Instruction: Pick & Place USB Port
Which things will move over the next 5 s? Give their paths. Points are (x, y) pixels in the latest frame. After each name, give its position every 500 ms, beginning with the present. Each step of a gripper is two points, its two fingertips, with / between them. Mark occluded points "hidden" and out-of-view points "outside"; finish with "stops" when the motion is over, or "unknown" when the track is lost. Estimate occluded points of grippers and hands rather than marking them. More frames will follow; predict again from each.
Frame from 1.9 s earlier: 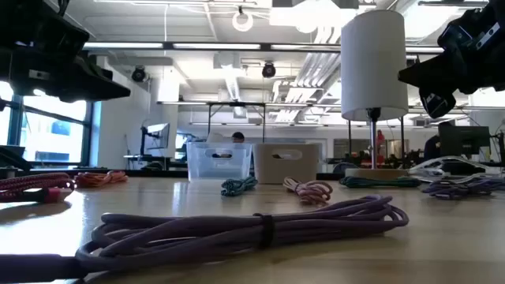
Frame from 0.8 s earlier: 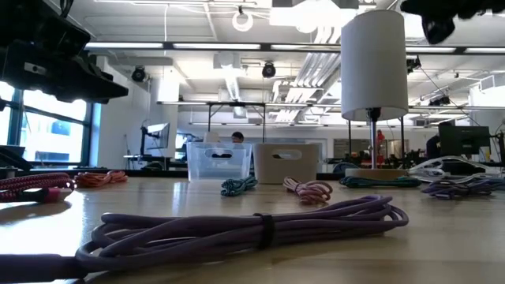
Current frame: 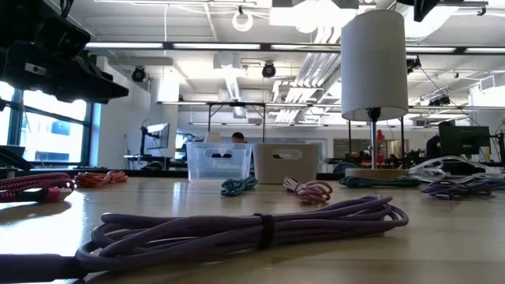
small purple cable bundle: (465, 188) (465, 188) (465, 188) (465, 188) (465, 188) (456, 187) (391, 121) (304, 38) (264, 18) (252, 14) (245, 4)
robot's left gripper: (124, 96)/(124, 96) (123, 95)/(123, 95) (123, 95)/(123, 95) (123, 95)/(123, 95) (123, 95)/(123, 95) (123, 96)/(123, 96) (123, 86)/(123, 86) (126, 48)/(126, 48) (129, 25)/(129, 25) outside outside
robot's right gripper: (422, 16)/(416, 23) (486, 80)/(454, 90) (501, 149)/(464, 151) (500, 179)/(463, 179) (484, 204)/(451, 199) (456, 202)/(454, 201) (399, 141)/(398, 141) (283, 31)/(284, 31) (253, 26)/(254, 27) (241, 10)/(241, 10) outside

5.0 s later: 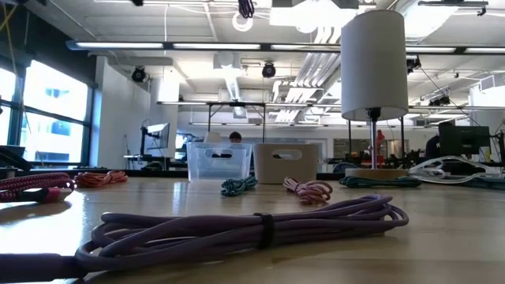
small purple cable bundle: (245, 4) hidden hidden hidden hidden hidden hidden hidden hidden (196, 30) (200, 83)
robot's left gripper: outside outside outside outside outside outside outside outside outside (206, 19)/(205, 20) (208, 89)/(208, 90)

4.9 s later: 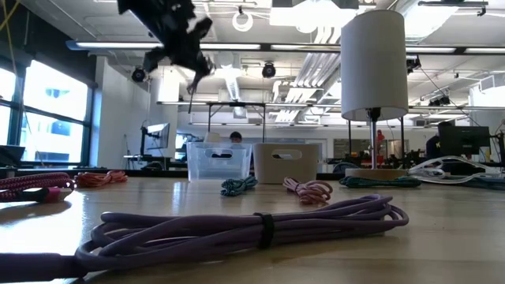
small purple cable bundle: (199, 73) (206, 121) (212, 123) (215, 127) (215, 148) (215, 150) (218, 163) (222, 173) stops
robot's left gripper: (208, 75)/(207, 76) (209, 125)/(208, 126) (217, 127)/(216, 127) (220, 131)/(219, 131) (215, 145)/(212, 147) (221, 133)/(218, 134) (209, 146)/(206, 147) (210, 139)/(195, 144) (219, 93)/(203, 99) outside outside

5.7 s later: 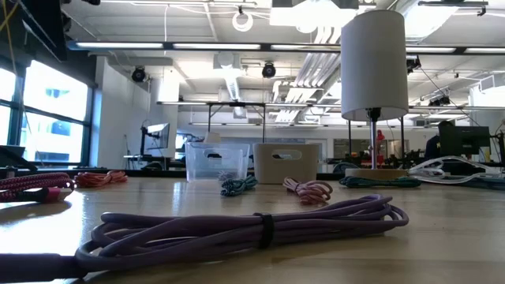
orange cable bundle: (101, 179) (101, 179) (101, 179) (101, 179) (101, 179) (101, 179) (101, 179) (102, 179) (105, 177) (107, 167) (163, 62)
robot's left gripper: (66, 59)/(63, 46) (77, 72)/(79, 67) (69, 88)/(81, 90) (81, 111)/(99, 116) (74, 138)/(95, 142) (89, 164)/(106, 166) (102, 165)/(118, 166) (95, 172)/(111, 174) (98, 186)/(106, 188) (98, 170)/(99, 170) (165, 68)/(166, 67)

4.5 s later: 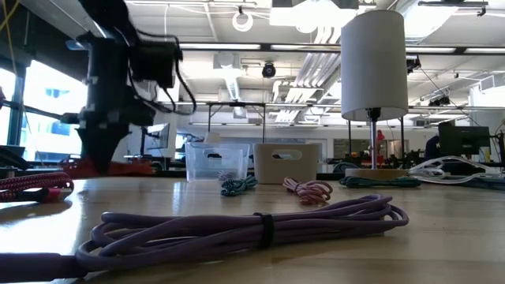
orange cable bundle: (107, 167) (163, 62) (192, 62) (208, 96) (211, 125) (212, 155) (213, 173) stops
robot's left gripper: (98, 170)/(99, 170) (165, 68)/(166, 67) (194, 67)/(195, 67) (209, 104)/(210, 103) (209, 122)/(211, 121) (206, 131)/(219, 125) (233, 77)/(241, 66) outside outside outside outside
robot's right gripper: outside outside outside outside outside outside outside (420, 6)/(403, 18) (394, 101)/(385, 101) (393, 134)/(379, 133) (397, 169)/(378, 166)

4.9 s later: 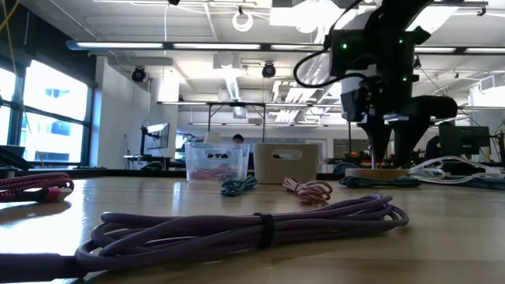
teal cable bundle: (380, 182) (380, 182) (377, 172) (370, 146) (363, 120) (321, 84) (279, 88) (286, 105) hidden hidden hidden
robot's right gripper: (399, 165)/(381, 163) (388, 177)/(373, 173) (396, 194)/(381, 191) (386, 194)/(384, 194) (389, 166)/(389, 166) (301, 66)/(301, 66) (273, 92)/(273, 92) (288, 106)/(288, 106) (280, 110)/(289, 113) (247, 57)/(253, 73) outside/(318, 19)

